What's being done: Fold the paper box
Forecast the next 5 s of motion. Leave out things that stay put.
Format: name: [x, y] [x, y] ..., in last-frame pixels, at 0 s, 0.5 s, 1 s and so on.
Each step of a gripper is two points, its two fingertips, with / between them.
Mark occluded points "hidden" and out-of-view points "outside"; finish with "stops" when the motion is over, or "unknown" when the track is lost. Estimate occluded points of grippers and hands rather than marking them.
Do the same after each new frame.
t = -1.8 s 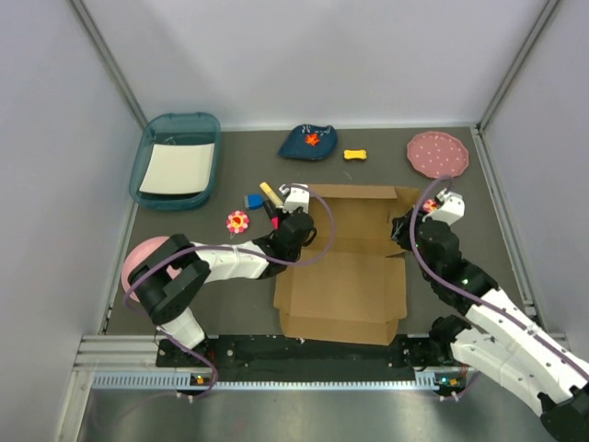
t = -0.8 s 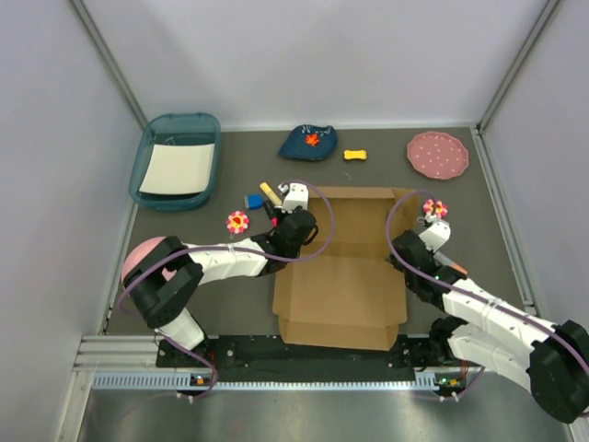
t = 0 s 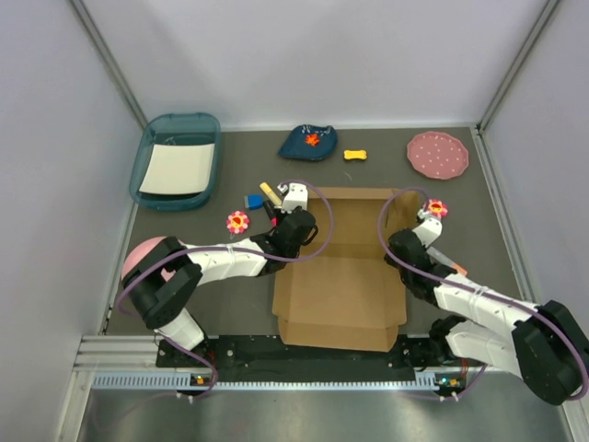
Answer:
brown cardboard box: [344, 269] [342, 270] [342, 270] [342, 270] [343, 270] [343, 270] [340, 271] [334, 273] stops
robot's left gripper: [293, 218]/[293, 218] [293, 218]/[293, 218] [294, 218]/[294, 218] [293, 218]/[293, 218] [293, 219]/[293, 219] [292, 220]/[292, 220] [290, 219]/[290, 219] [287, 220]/[287, 220] [277, 224]/[277, 224] [280, 218]/[280, 218] [285, 220]/[285, 220]
robot's right gripper: [392, 246]/[393, 246] [378, 247]/[383, 248] [374, 241]/[397, 244] [402, 230]/[425, 234] [410, 233]/[428, 238] [406, 229]/[409, 230] [406, 234]/[406, 234] [396, 238]/[396, 238] [395, 237]/[395, 237] [387, 237]/[387, 237] [380, 239]/[380, 239]

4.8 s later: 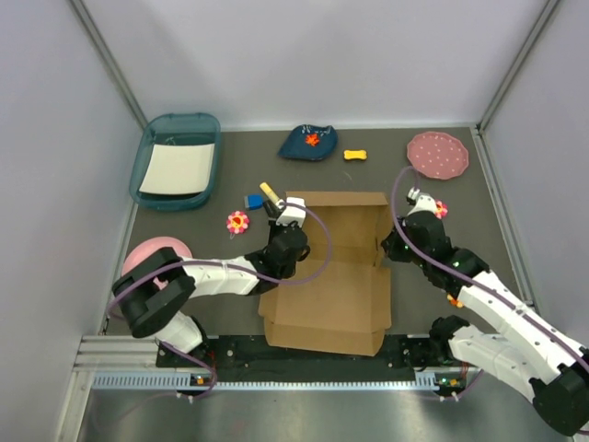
brown cardboard box: [329, 274] [335, 273] [338, 273] [338, 273] [339, 273] [338, 273] [341, 267] [342, 264] [342, 263] [335, 275] [336, 278]
robot's right gripper: [383, 242]/[383, 242] [371, 240]/[383, 240] [370, 239]/[390, 238] [404, 220]/[421, 221] [409, 227]/[424, 232] [388, 226]/[408, 230] [378, 217]/[399, 219] [381, 216]/[388, 216] [380, 215]/[388, 215] [376, 225]/[391, 225] [387, 228]/[387, 228]

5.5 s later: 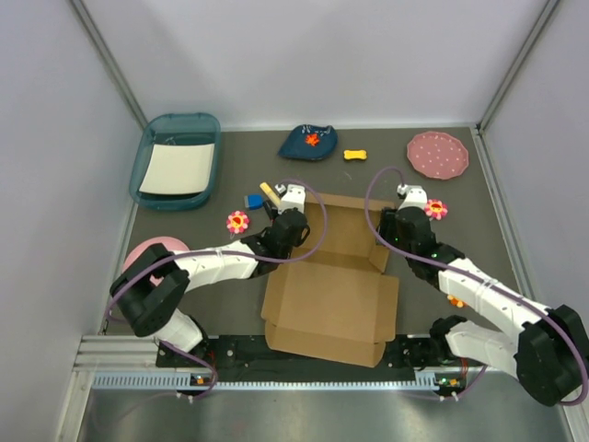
brown cardboard box: [335, 278] [334, 278] [333, 279] [338, 278] [341, 270] [341, 265] [340, 265] stops
robot's left gripper: [292, 220]/[292, 220] [290, 220]/[290, 220] [289, 221]/[289, 221] [292, 223]/[292, 223] [290, 218]/[300, 220] [296, 222]/[297, 223] [291, 220]/[302, 223] [283, 215]/[300, 219] [283, 218]/[300, 222] [261, 219]/[286, 221] [265, 190]/[289, 190]
robot's right gripper: [379, 228]/[395, 228] [386, 230]/[387, 230] [378, 243]/[383, 243] [388, 242]/[388, 242] [397, 231]/[397, 231] [393, 234]/[400, 235] [396, 229]/[396, 229] [393, 227]/[393, 227] [389, 219]/[389, 219] [388, 223]/[388, 223] [388, 223]/[388, 223]

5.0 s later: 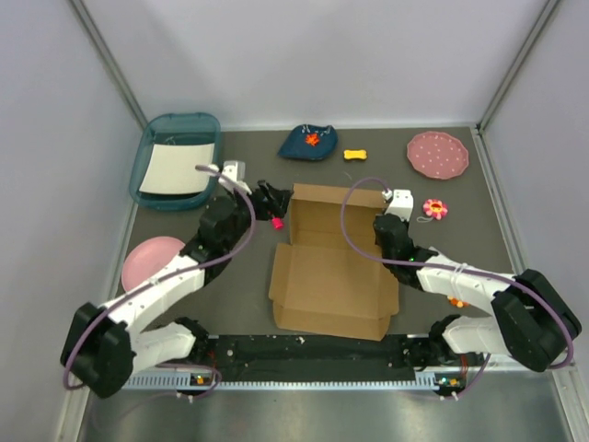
robot's left gripper: [267, 190]/[290, 190] [288, 198]/[306, 197] [289, 196]/[303, 195] [287, 195]/[301, 195] [284, 199]/[298, 199] [278, 201]/[293, 201] [277, 203]/[292, 202] [276, 203]/[291, 203] [275, 203]/[291, 202] [277, 196]/[294, 196] [280, 201]/[294, 200]
robot's right gripper: [388, 223]/[388, 223] [385, 224]/[385, 224] [378, 233]/[393, 233] [383, 232]/[408, 231] [386, 209]/[412, 215] [373, 208]/[393, 214] [370, 208]/[385, 212] [374, 206]/[391, 212] [373, 201]/[381, 206] [373, 201]/[380, 205] [376, 207]/[383, 211]

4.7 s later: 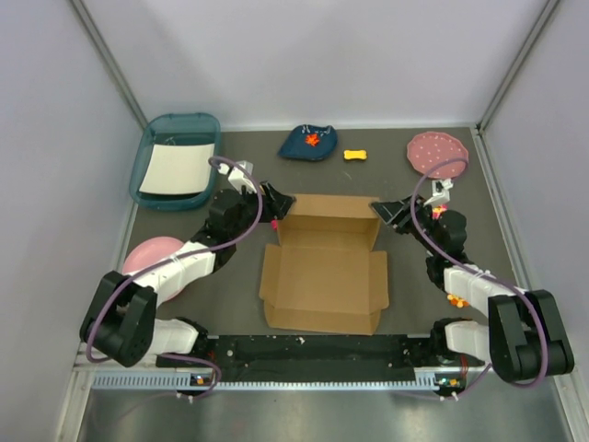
robot's left gripper: [278, 199]/[294, 198] [281, 200]/[295, 199] [282, 203]/[297, 201] [287, 196]/[291, 195] [286, 195]/[291, 194] [283, 198]/[294, 196] [273, 198]/[290, 196] [255, 188]/[275, 185] [233, 222]/[251, 218] [216, 241]/[236, 236] [207, 244]/[227, 236]
robot's right gripper: [374, 204]/[381, 208] [377, 207]/[384, 211] [378, 207]/[384, 211] [379, 206]/[386, 210] [379, 204]/[385, 208] [380, 205]/[392, 213] [382, 205]/[399, 215] [390, 200]/[411, 208] [327, 210]/[356, 191] [327, 219]/[339, 196] [330, 213]/[337, 194]

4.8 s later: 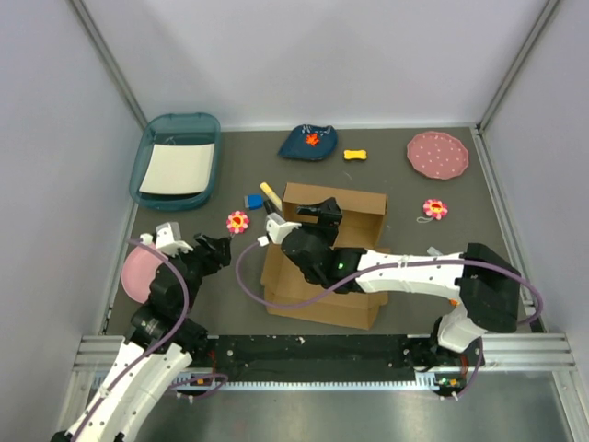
brown cardboard box: [329, 256] [329, 254] [329, 254] [331, 222] [333, 190] [336, 166] [342, 182] [344, 189] stops
robot's left gripper: [208, 244]/[227, 236] [209, 245]/[230, 237] [210, 244]/[230, 236] [214, 212]/[234, 204] [220, 193]/[241, 185] [228, 204]/[248, 197] [232, 209]/[251, 201] [231, 211]/[250, 203] [228, 215]/[247, 209] [243, 245]/[259, 239] [247, 247]/[263, 242]
robot's right gripper: [325, 219]/[332, 198] [339, 200]/[342, 191] [341, 193]/[341, 193] [379, 158]/[379, 158] [418, 183]/[418, 183] [391, 239]/[391, 239] [374, 257]/[374, 257] [363, 237]/[373, 257] [440, 207]/[457, 225] [435, 236]/[459, 250] [428, 249]/[453, 262]

